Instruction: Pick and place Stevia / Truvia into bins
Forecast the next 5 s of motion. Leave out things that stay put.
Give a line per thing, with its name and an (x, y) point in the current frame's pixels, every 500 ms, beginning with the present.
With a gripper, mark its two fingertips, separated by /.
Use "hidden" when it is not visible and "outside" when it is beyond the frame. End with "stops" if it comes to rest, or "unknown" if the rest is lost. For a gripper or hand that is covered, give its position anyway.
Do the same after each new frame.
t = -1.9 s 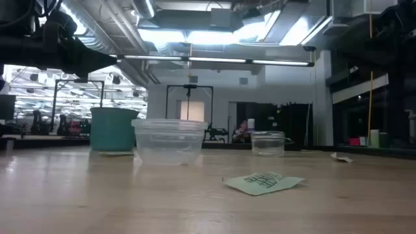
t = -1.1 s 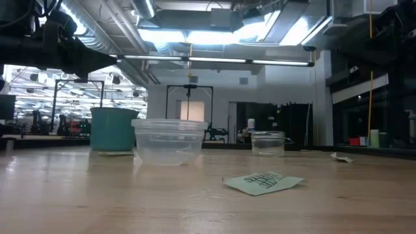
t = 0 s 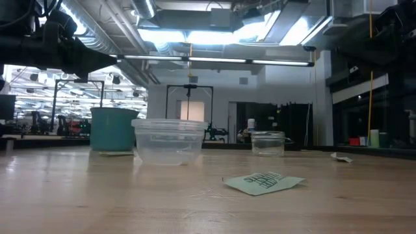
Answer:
robot's left gripper: (116, 62)/(116, 62) (116, 62)/(116, 62) (116, 62)/(116, 62) (116, 62)/(116, 62) (116, 62)/(116, 62) (116, 62)/(116, 62) (116, 62)/(116, 62) (116, 61)/(116, 61) (116, 51)/(116, 51) (120, 57)/(119, 57) (133, 75)/(133, 75)
robot's right gripper: (340, 52)/(338, 54) (340, 52)/(338, 54) (340, 52)/(338, 54) (340, 52)/(338, 54) (340, 52)/(338, 54) (340, 52)/(338, 54) (338, 52)/(336, 54) (332, 55)/(330, 56) (327, 36)/(327, 37) (322, 43)/(322, 44) (307, 52)/(307, 52)

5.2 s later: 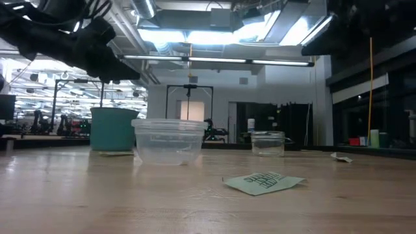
robot's left gripper: (140, 77)/(140, 77) (147, 61)/(147, 61) (155, 49)/(155, 48) (158, 51)/(158, 51) stops
robot's right gripper: (302, 56)/(302, 56) (306, 65)/(306, 65) (329, 78)/(329, 78) (330, 80)/(331, 82) (322, 78)/(332, 85) (324, 98)/(334, 101) (329, 129)/(343, 127) (331, 149)/(346, 144) (326, 158)/(341, 154) (327, 166)/(343, 162) (333, 165)/(338, 164)

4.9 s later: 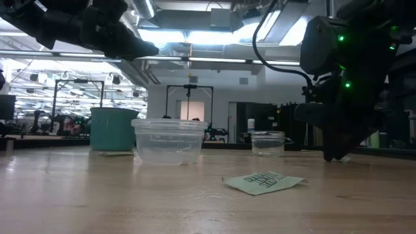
pale sweetener packet: (339, 158) (332, 144) (324, 130) (316, 114) (302, 92) (289, 76) (283, 81) (278, 91) (274, 100) (273, 109) (274, 119)
robot's right gripper: (331, 166)/(340, 164) (337, 165)/(338, 165) (329, 146)/(329, 146) (315, 109)/(315, 109) (306, 101)/(306, 101) (293, 71)/(293, 71) (289, 75)/(289, 75) (281, 98)/(281, 98) (278, 96)/(278, 96) (275, 106)/(275, 106) (276, 116)/(276, 116)

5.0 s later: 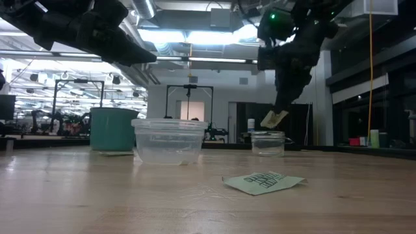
pale sweetener packet: (274, 119) (270, 134) (264, 142) stops
robot's left gripper: (155, 59)/(155, 59) (155, 59)/(155, 59) (155, 59)/(155, 59) (155, 59)/(155, 59) (155, 59)/(155, 59) (156, 58)/(155, 58) (155, 59)/(155, 58) (156, 60)/(156, 59) (158, 63)/(156, 61) (153, 72)/(153, 67) (147, 81)/(147, 78)
robot's right gripper: (276, 116)/(276, 116) (268, 130)/(268, 130) (266, 139)/(266, 139) (266, 139)/(266, 140) (269, 132)/(270, 134) (267, 87)/(266, 89) (265, 87)/(265, 87) (259, 79)/(259, 79) (260, 78)/(260, 78) stops

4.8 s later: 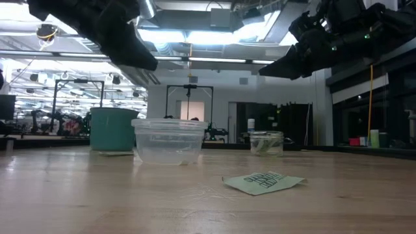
green sweetener packet: (116, 153) (116, 153) (117, 153) (117, 153) (118, 153) (119, 152) (119, 147) (123, 121) (152, 78) (166, 61) (177, 74)
robot's left gripper: (155, 69)/(156, 65) (124, 99)/(124, 97) (117, 103)/(121, 100) (116, 130)/(121, 132) (111, 148)/(118, 151) (106, 157)/(112, 161) (106, 156)/(108, 157) (120, 125)/(120, 125) (152, 81)/(152, 80) (163, 66)/(162, 64) (173, 80)/(173, 79)

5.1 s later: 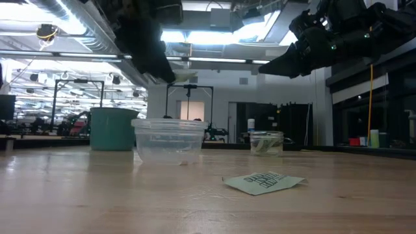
green sweetener packet: (178, 76) (173, 113) (170, 143) (169, 155) stops
robot's left gripper: (173, 83)/(173, 82) (172, 118)/(171, 118) (167, 138)/(166, 137) (168, 135)/(167, 133) (171, 99)/(167, 96) (152, 83)/(149, 79) (122, 79)/(117, 75) outside outside outside outside
robot's right gripper: (258, 72)/(258, 73) (258, 72)/(258, 73) (258, 72)/(258, 73) (258, 72)/(258, 73) (258, 72)/(258, 72) (258, 73)/(258, 73) (258, 73)/(258, 73) (258, 72)/(258, 72) (256, 63)/(256, 63) stops

